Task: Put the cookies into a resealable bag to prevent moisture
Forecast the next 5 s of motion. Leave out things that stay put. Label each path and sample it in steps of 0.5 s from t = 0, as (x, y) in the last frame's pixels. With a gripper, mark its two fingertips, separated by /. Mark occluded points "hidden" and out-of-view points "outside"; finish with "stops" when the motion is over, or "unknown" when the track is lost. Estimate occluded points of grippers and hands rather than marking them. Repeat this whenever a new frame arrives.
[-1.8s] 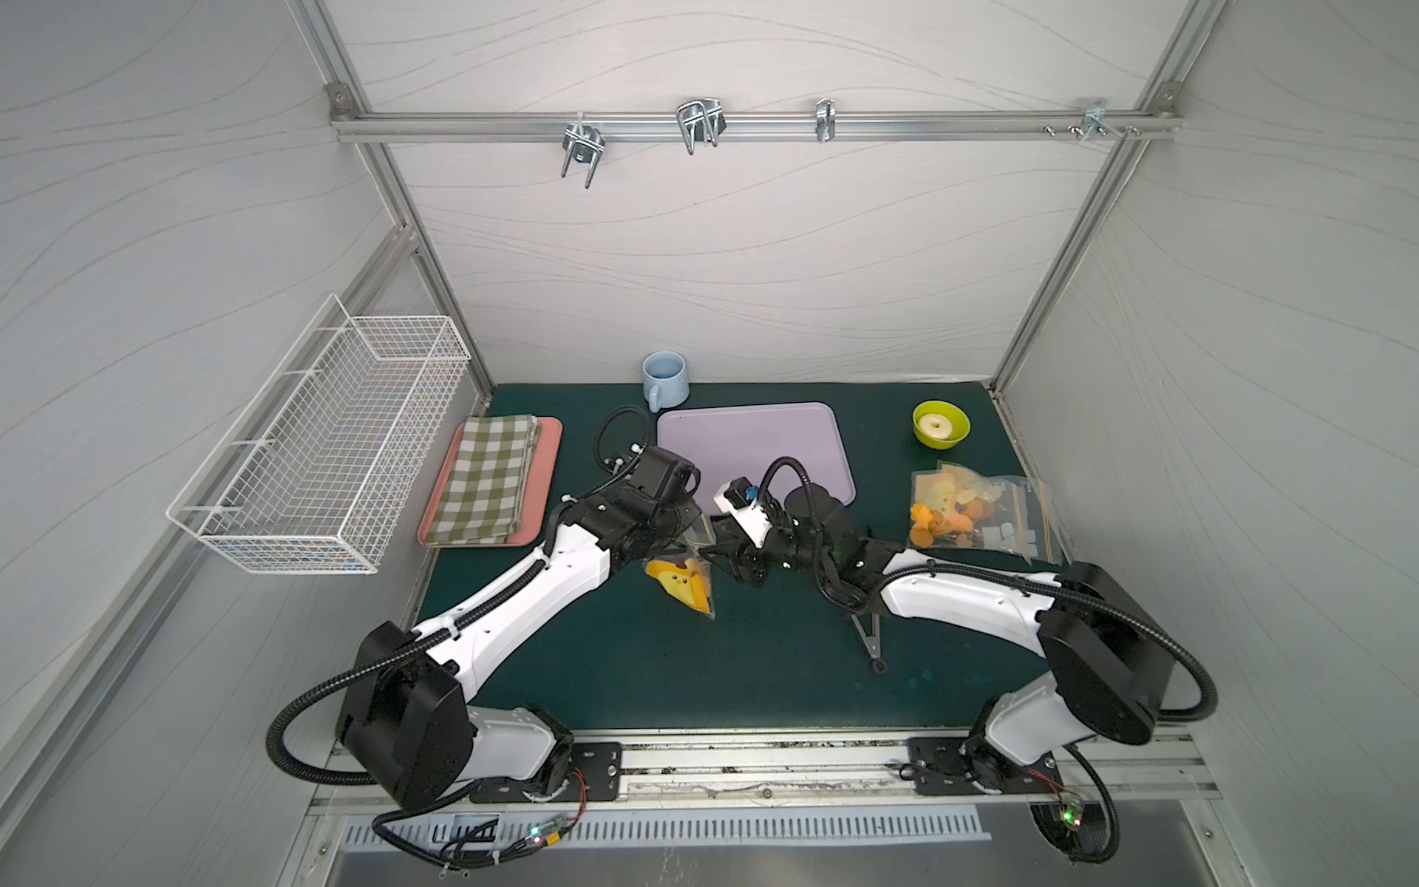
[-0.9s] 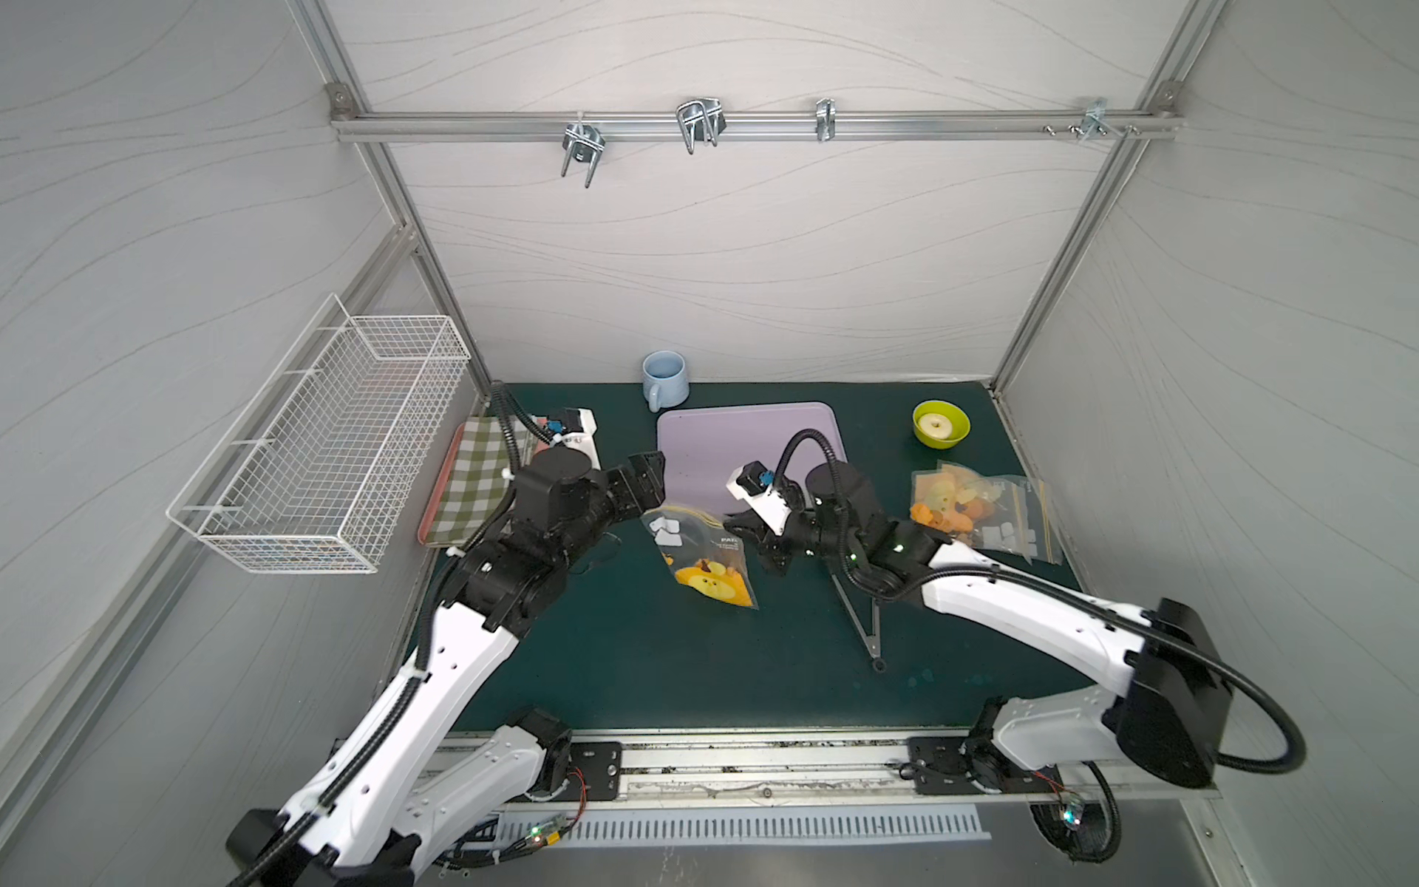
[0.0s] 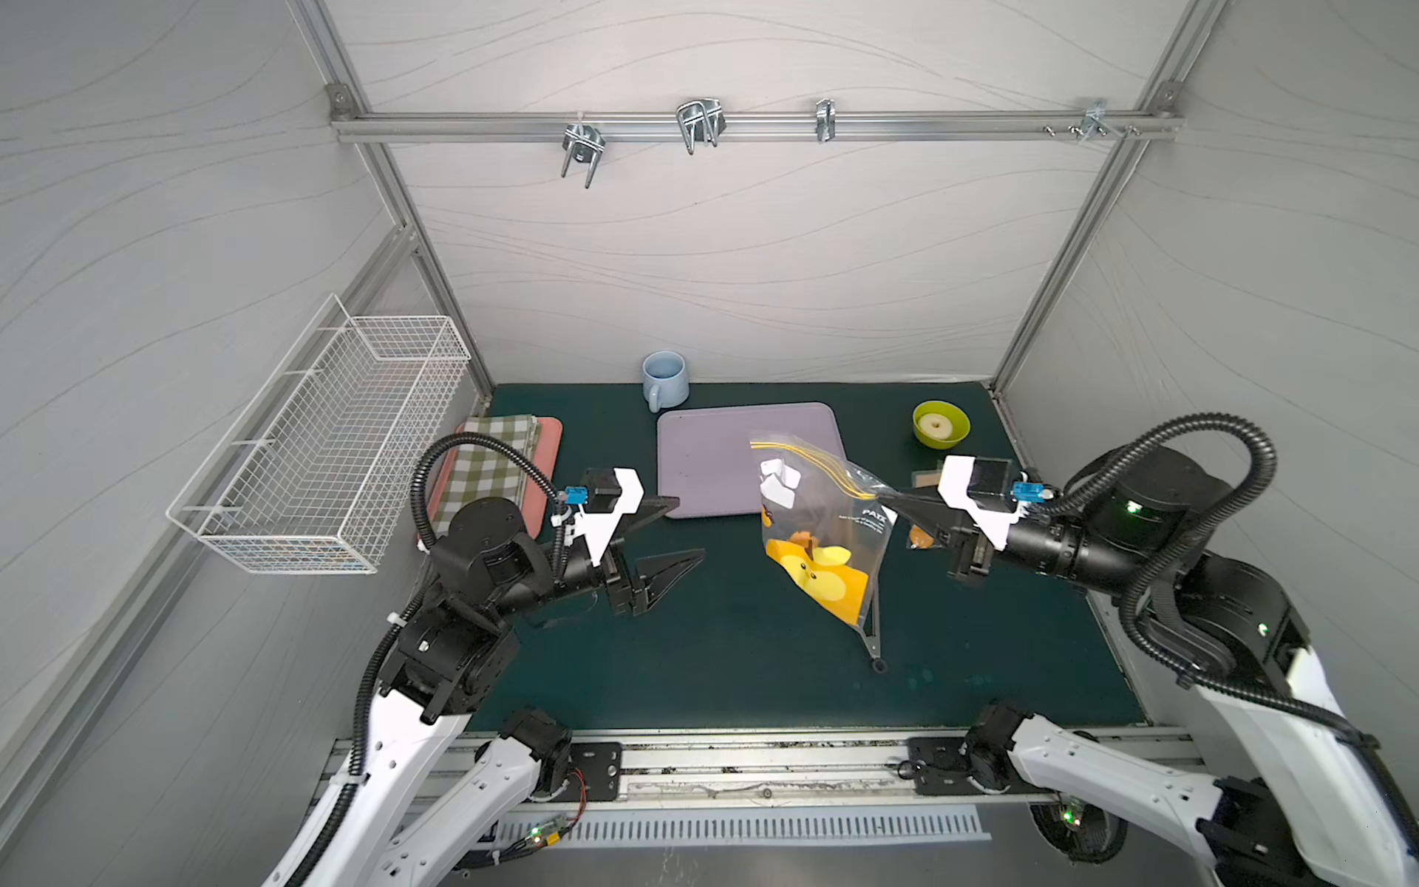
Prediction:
clear resealable bag with yellow duck print and cookies: (825, 530) (811, 545) (803, 557) (803, 562) (803, 565) (803, 568) (798, 566) (785, 568) (756, 576) (736, 573) (728, 570)
robot's left gripper: (681, 499)/(704, 549) (712, 476)/(731, 521) (722, 488)/(736, 527) (731, 498)/(738, 531) (734, 516)/(735, 525) (732, 520)/(733, 525) (731, 523)/(732, 524) (717, 526)/(718, 526) (713, 548)/(714, 549) stops
robot's right gripper: (874, 491)/(874, 491) (854, 510)/(854, 510) (852, 521)/(852, 520) (853, 532)/(853, 531) (858, 530)/(858, 530) (858, 529)/(858, 529) (858, 530)/(858, 529) (832, 501)/(832, 501) (805, 548)/(806, 548) (796, 564)/(809, 541) (793, 569)/(801, 548)

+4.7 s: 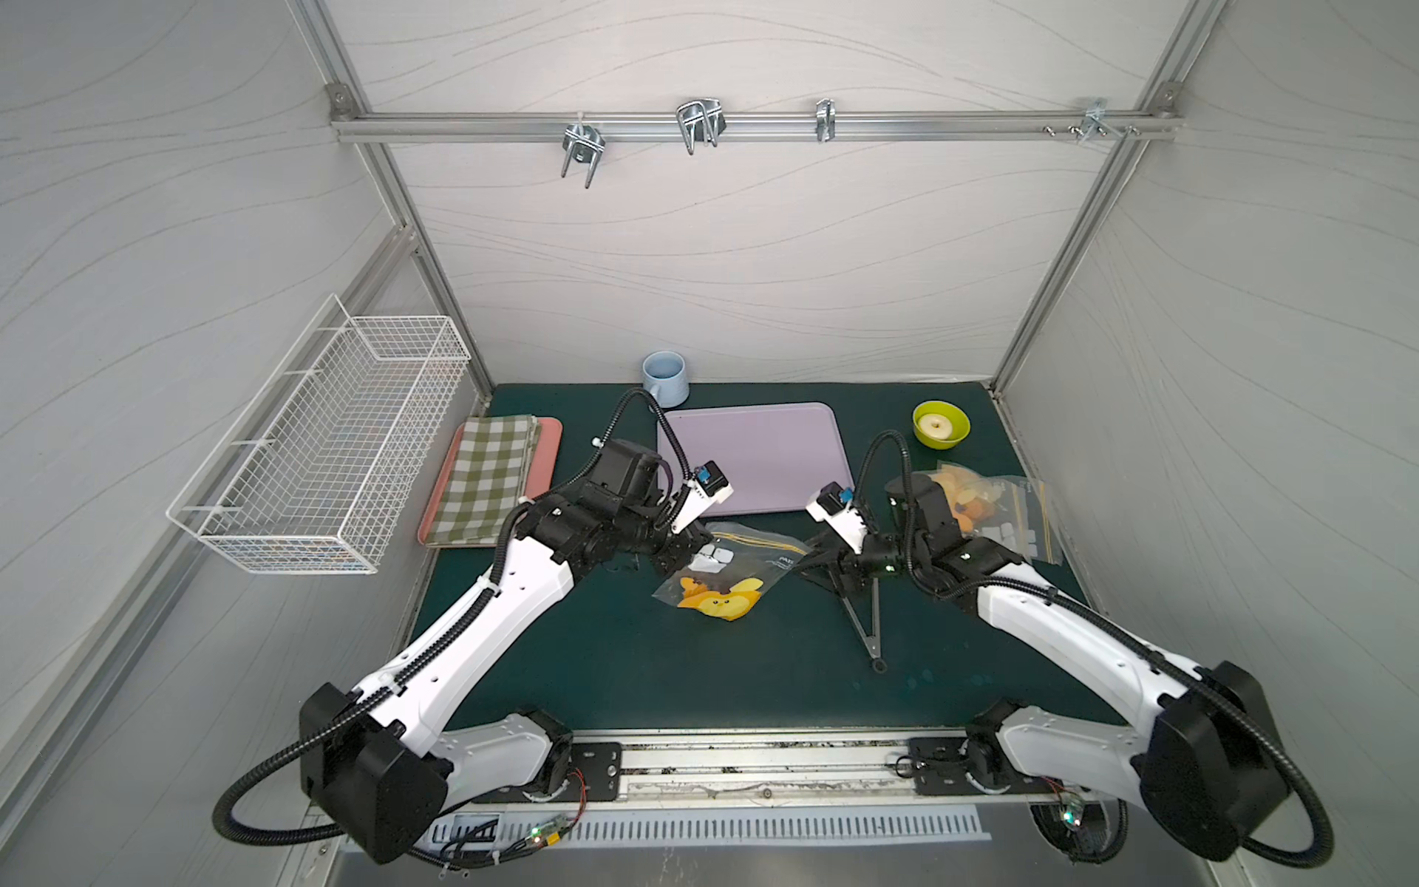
robot's right gripper: (794, 569)/(804, 547) (789, 564)/(796, 546) (791, 554)/(791, 552) (782, 558)/(783, 557) (776, 554)/(776, 552) (768, 552)/(769, 550) (757, 551)/(758, 547) (751, 548)/(752, 546) (743, 544)/(744, 542) (736, 545)/(737, 539) (728, 541)/(729, 540)

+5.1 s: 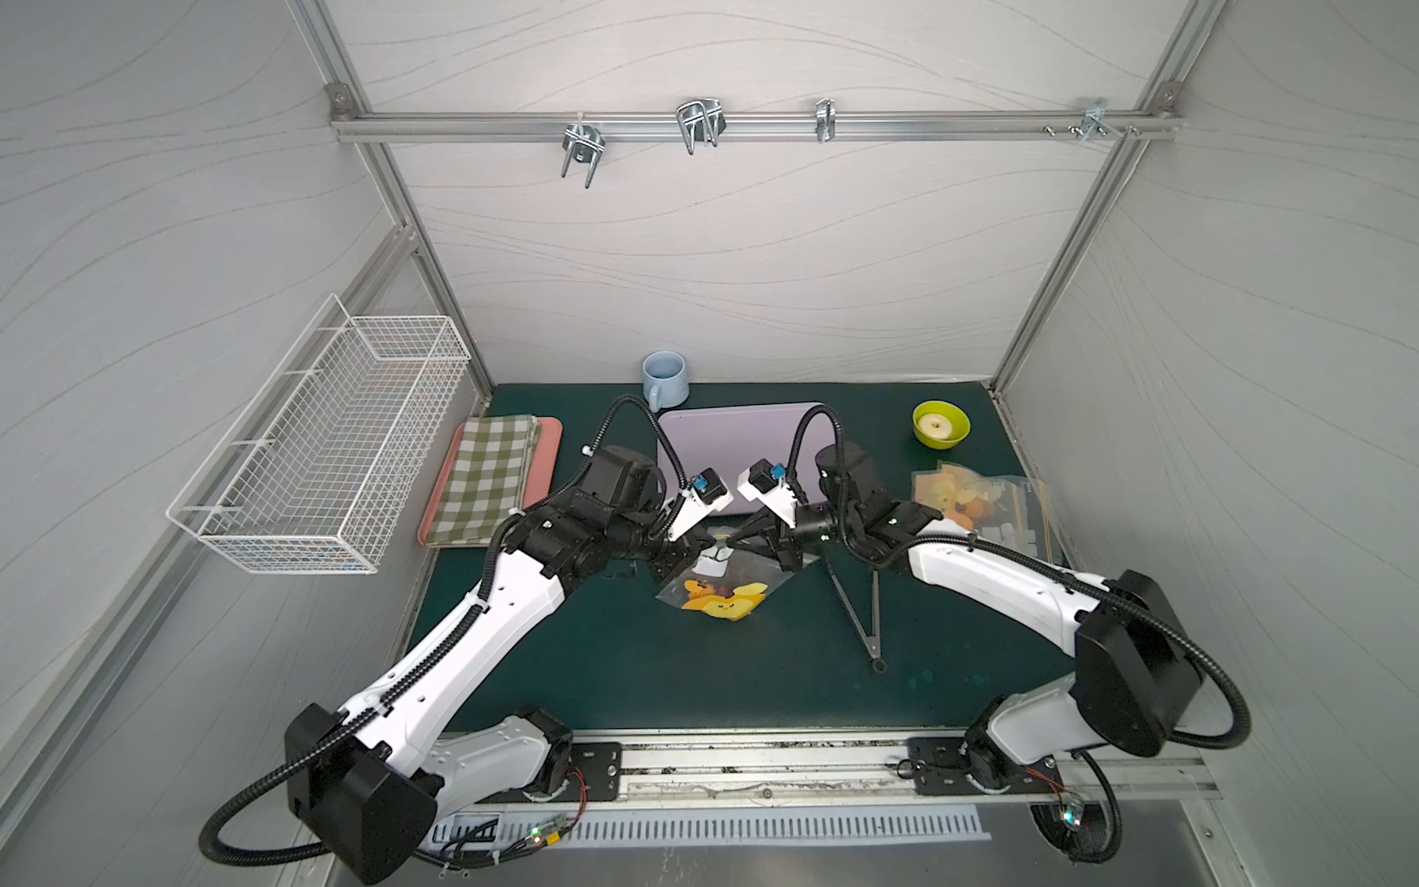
clear resealable bag with yellow duck print and cookies: (727, 570) (732, 574) (734, 579) (734, 579) (731, 577) (728, 577) (727, 577) (727, 577) (730, 577) (727, 574) (765, 539)
robot's left gripper: (714, 540)/(714, 540) (714, 541)/(714, 541) (714, 542)/(715, 542) (714, 542)/(715, 543) (716, 541)/(716, 542) (716, 541)/(716, 542) (716, 541)/(716, 542) (716, 541)/(716, 542) (716, 541)/(716, 541) (716, 541)/(716, 542) (683, 474)/(727, 515)
robot's right gripper: (727, 543)/(728, 538) (721, 543)/(721, 538) (719, 547)/(719, 538) (722, 547)/(722, 543) (741, 545)/(741, 543) (760, 553)/(760, 553) (782, 570)/(785, 562) (796, 575)/(797, 573) (794, 584)/(804, 562) (751, 559)/(753, 547) (785, 510)/(785, 510)

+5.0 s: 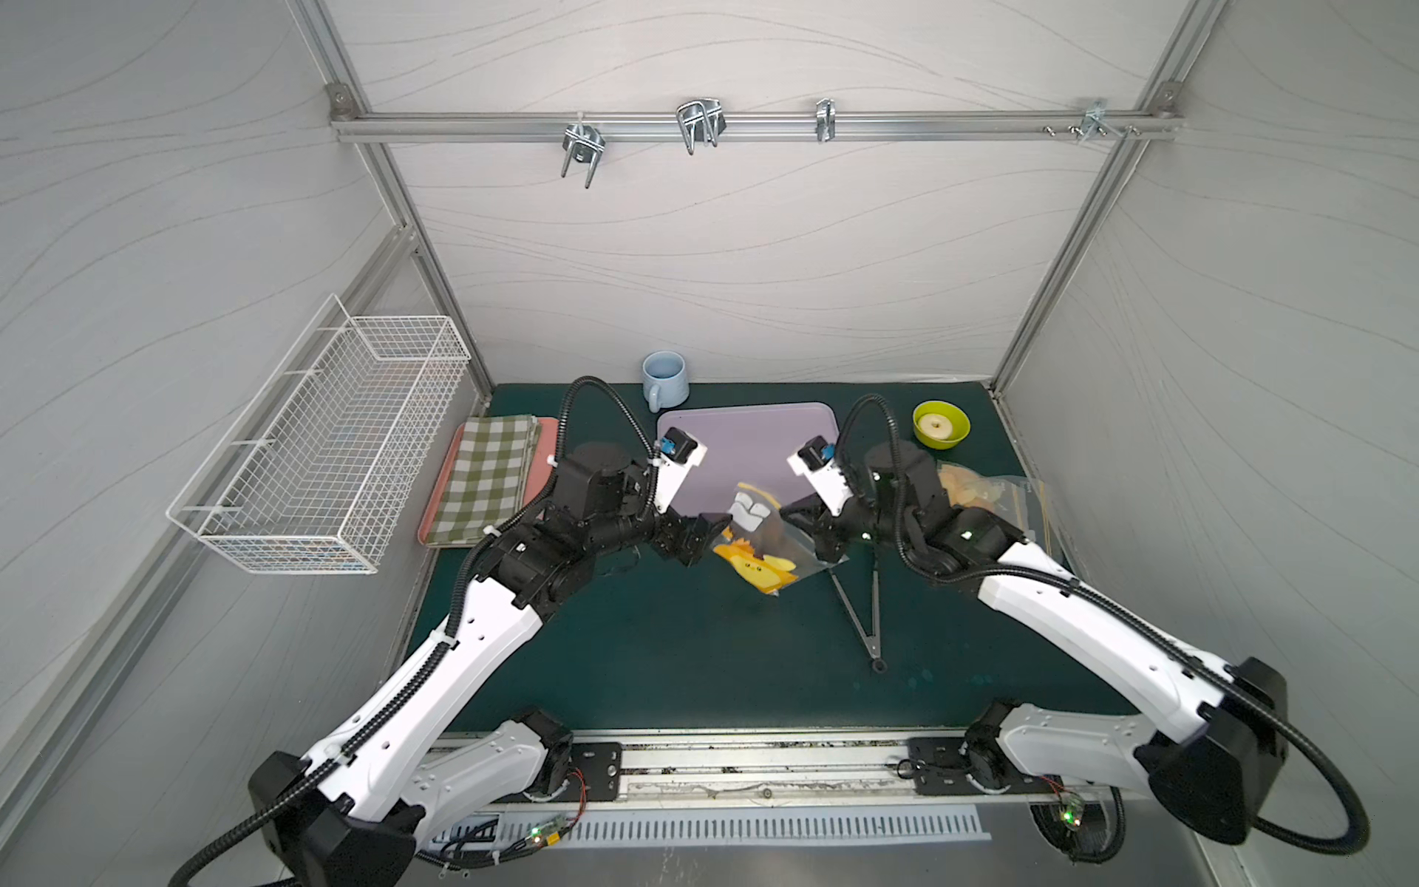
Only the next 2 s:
clear resealable bag with yellow duck print and cookies: (765, 539) (900, 472) (937, 484) (940, 492) (942, 497)
robot's left gripper: (683, 474)/(727, 515) (616, 464)/(676, 467) (587, 459)/(647, 456) (525, 516)/(584, 504) (534, 517)/(590, 508)
robot's right gripper: (784, 510)/(785, 510) (912, 423)/(912, 423) (963, 457)/(964, 457) (999, 477)/(1051, 510) (911, 513)/(967, 516)

